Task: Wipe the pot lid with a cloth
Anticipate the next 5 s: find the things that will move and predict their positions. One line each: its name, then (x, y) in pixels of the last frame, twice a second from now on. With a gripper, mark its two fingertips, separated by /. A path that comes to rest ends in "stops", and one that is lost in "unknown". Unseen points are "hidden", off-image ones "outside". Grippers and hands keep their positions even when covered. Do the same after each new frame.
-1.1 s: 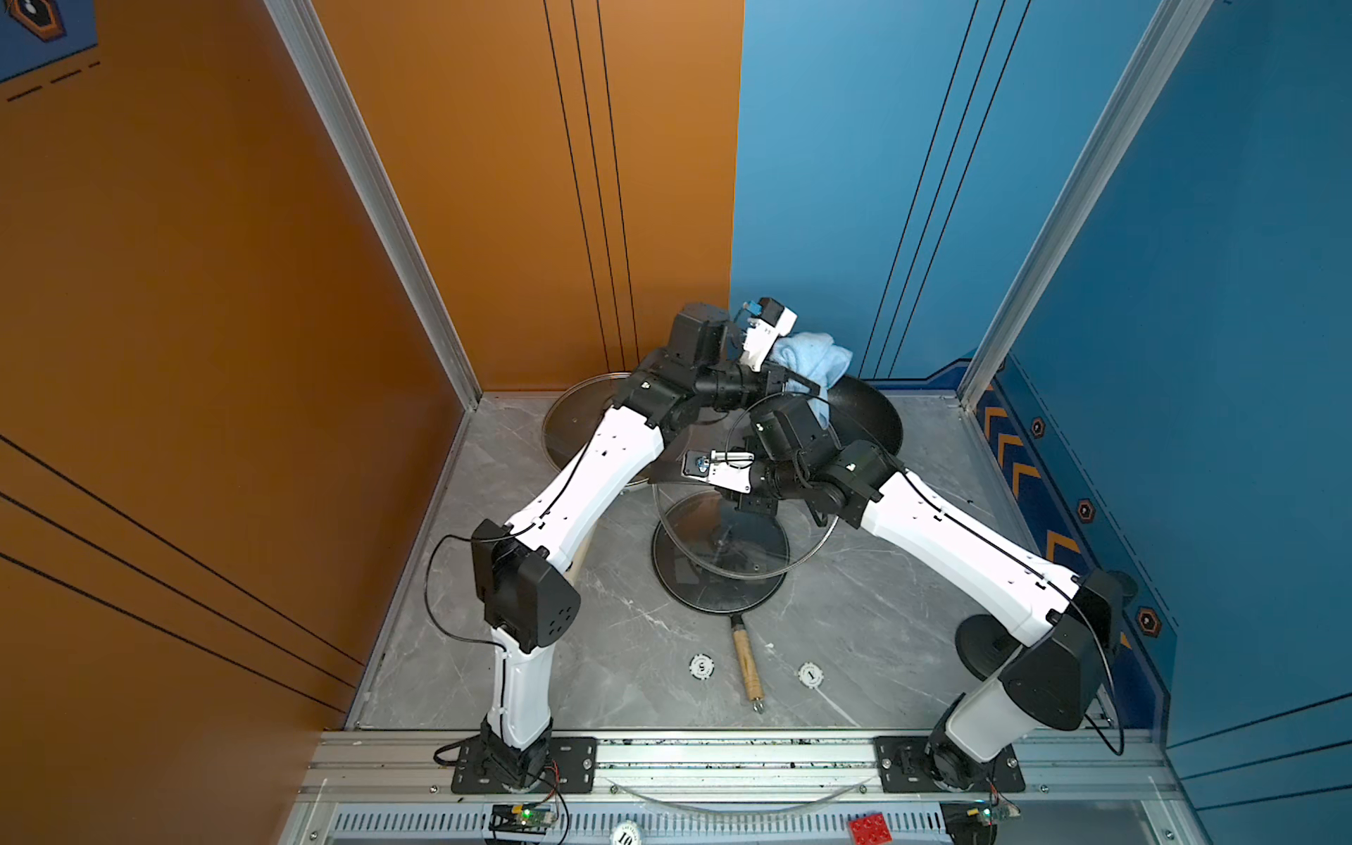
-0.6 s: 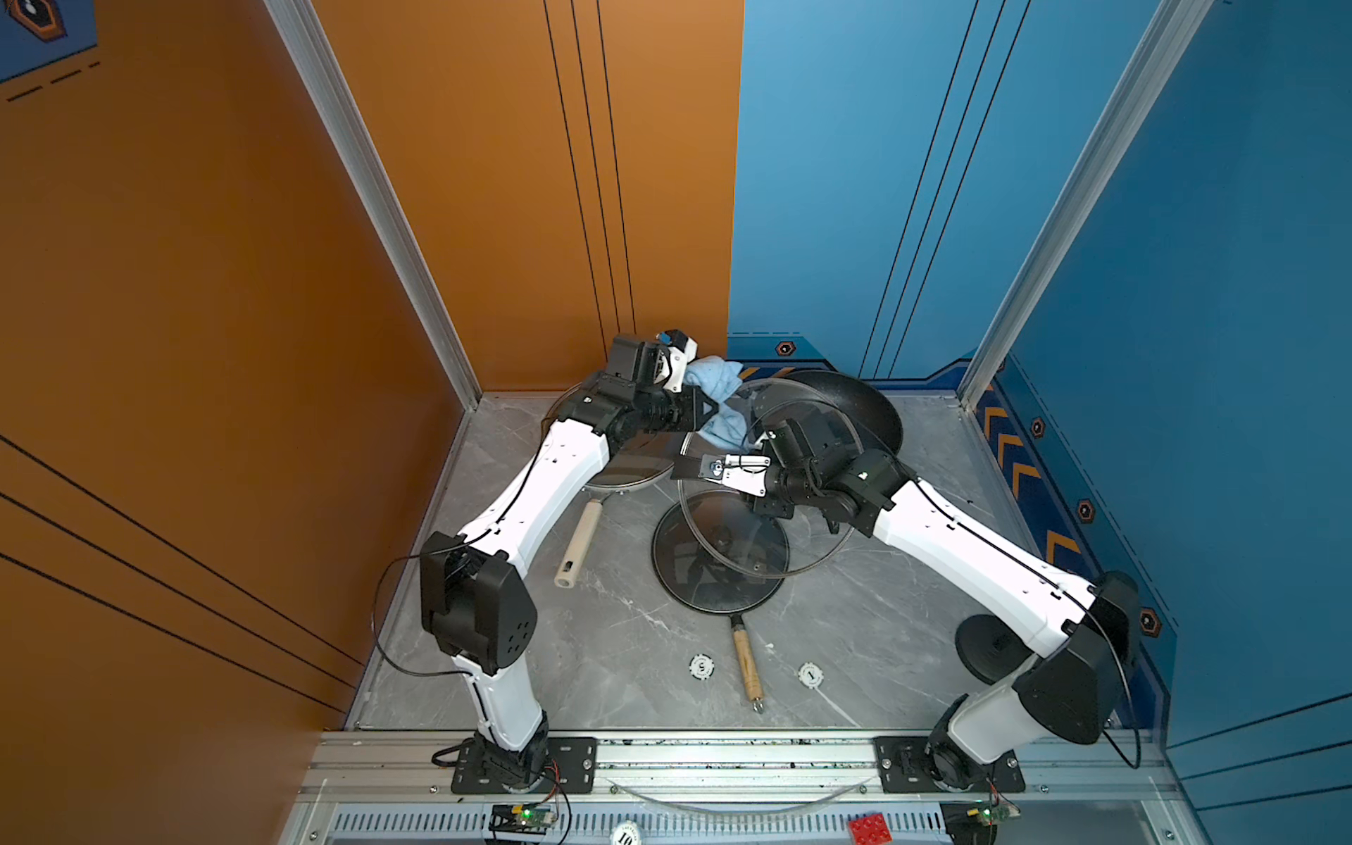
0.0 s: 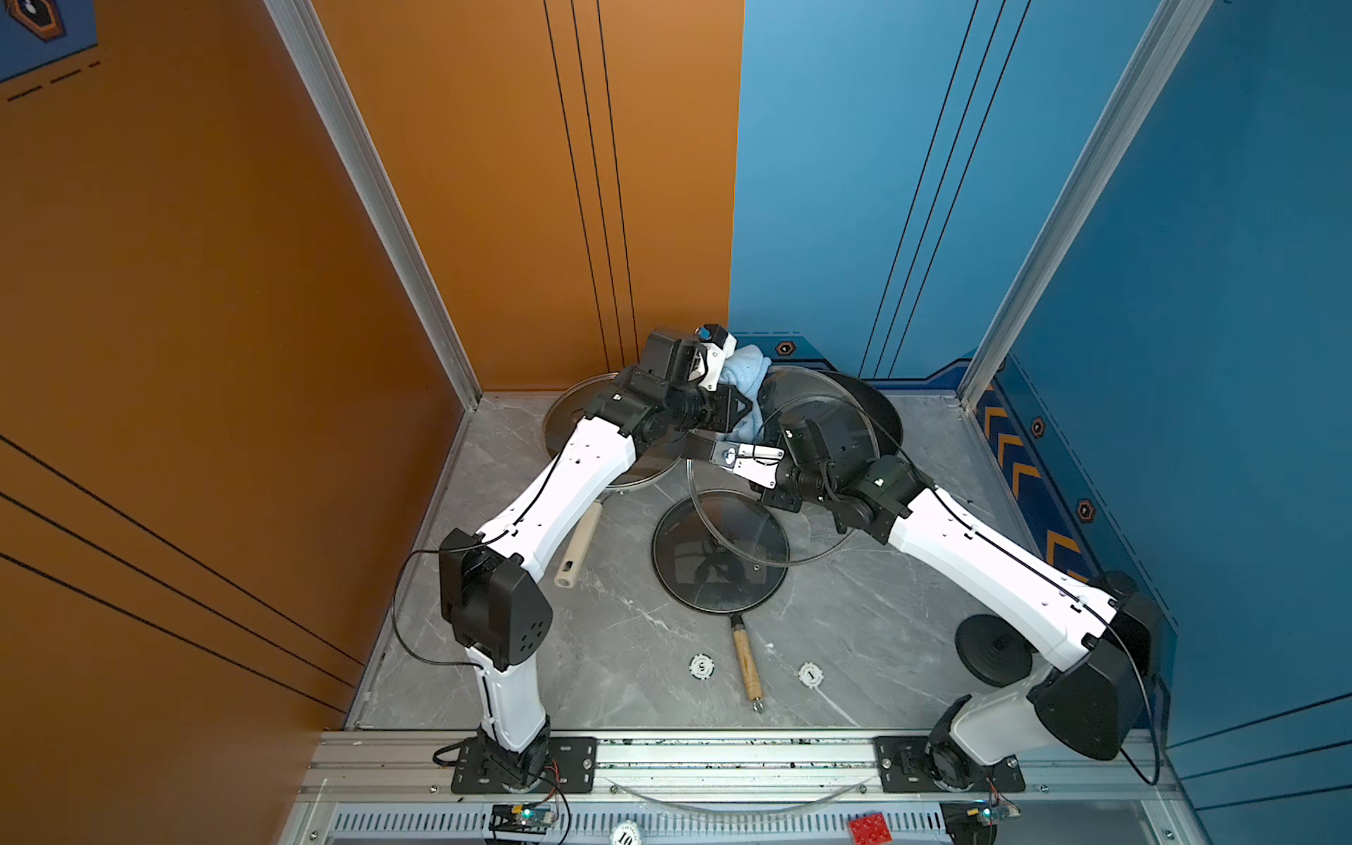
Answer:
clear glass pot lid: (784, 465) (821, 434) (852, 402) (866, 374) (887, 387) (851, 401) (815, 416) (818, 419) stops
light blue cloth: (744, 389) (741, 378) (760, 379) (815, 408) (710, 412) (696, 416) (682, 420) stops
robot's left gripper: (740, 406)/(748, 407) (668, 408)/(677, 407) (784, 380)/(794, 381) (807, 408)/(816, 411) (706, 407)/(717, 409) (685, 398)/(697, 400) (680, 405)/(693, 406) (680, 405)/(693, 407) (682, 407)/(695, 409) stops
robot's right gripper: (749, 471)/(754, 452) (791, 432)/(805, 417) (855, 379)/(870, 390) (880, 357)/(889, 373) (889, 358)/(906, 368) (831, 406)/(846, 408) (809, 389)/(824, 390) (817, 389)/(831, 390) stops

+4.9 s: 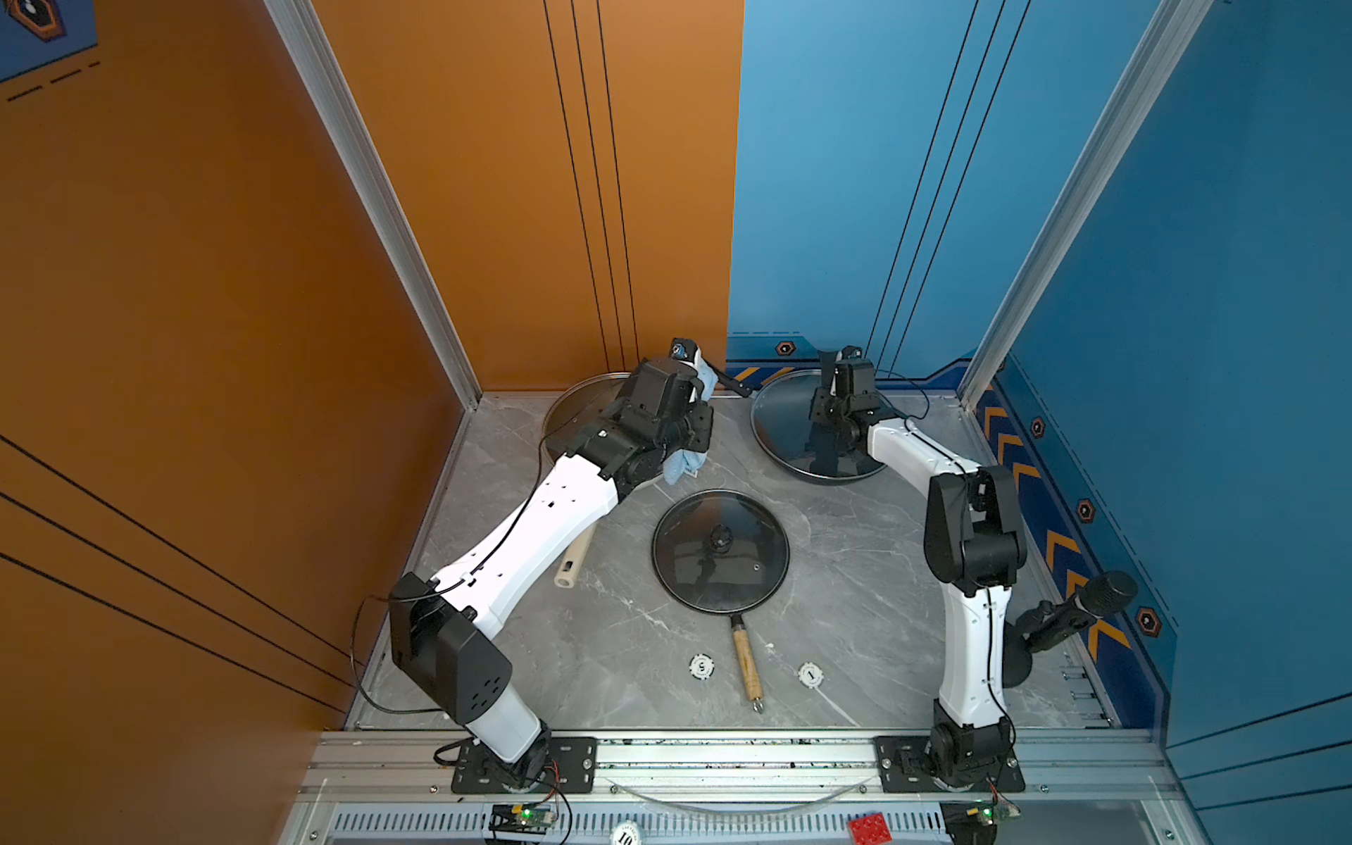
light blue cloth: (689, 425) (691, 427) (690, 428) (695, 440) (744, 470) (807, 557) (832, 591) stops
robot's left gripper: (689, 408)/(702, 411) (693, 409)/(705, 412) (693, 411)/(706, 413) (691, 420)/(707, 423) (762, 463)/(777, 470) (809, 516)/(849, 548) (722, 452)/(770, 475) (518, 490)/(573, 480) (513, 517)/(565, 509) (526, 510)/(576, 505) (526, 507)/(576, 503)
robot's right gripper: (819, 397)/(833, 399) (817, 396)/(831, 399) (820, 398)/(834, 400) (804, 392)/(841, 398) (854, 344)/(910, 354) (945, 361)/(1011, 384) (920, 389)/(982, 410) (920, 461)/(983, 482) (937, 484)/(1002, 508) (938, 507)/(1003, 531) (891, 520)/(947, 530)

